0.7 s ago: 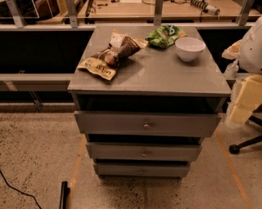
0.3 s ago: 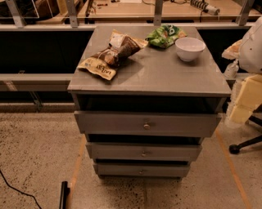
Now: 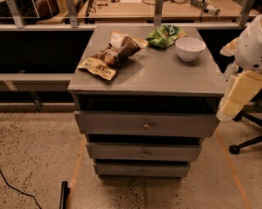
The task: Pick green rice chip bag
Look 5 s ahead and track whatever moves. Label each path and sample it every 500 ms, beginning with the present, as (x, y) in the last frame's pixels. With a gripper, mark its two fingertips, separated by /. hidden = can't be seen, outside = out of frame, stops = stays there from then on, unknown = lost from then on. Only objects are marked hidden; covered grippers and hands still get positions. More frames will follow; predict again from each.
robot gripper: (224, 119)/(219, 114) (207, 92)/(203, 88) (190, 71)/(188, 67) (178, 59)/(177, 55) (176, 57)/(174, 53) (163, 49)/(161, 45) (154, 40)/(152, 36) (150, 38)/(149, 34) (148, 38)/(148, 34) (146, 41)/(147, 36) (145, 43)/(147, 38)

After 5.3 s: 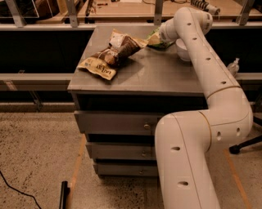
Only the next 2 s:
green rice chip bag: (163, 37) (157, 36) (155, 35) (152, 33) (150, 30)
robot gripper: (145, 44)/(148, 38) (148, 42)/(149, 37) (147, 40)/(148, 37) (147, 36)/(148, 34) (147, 29)/(148, 27)

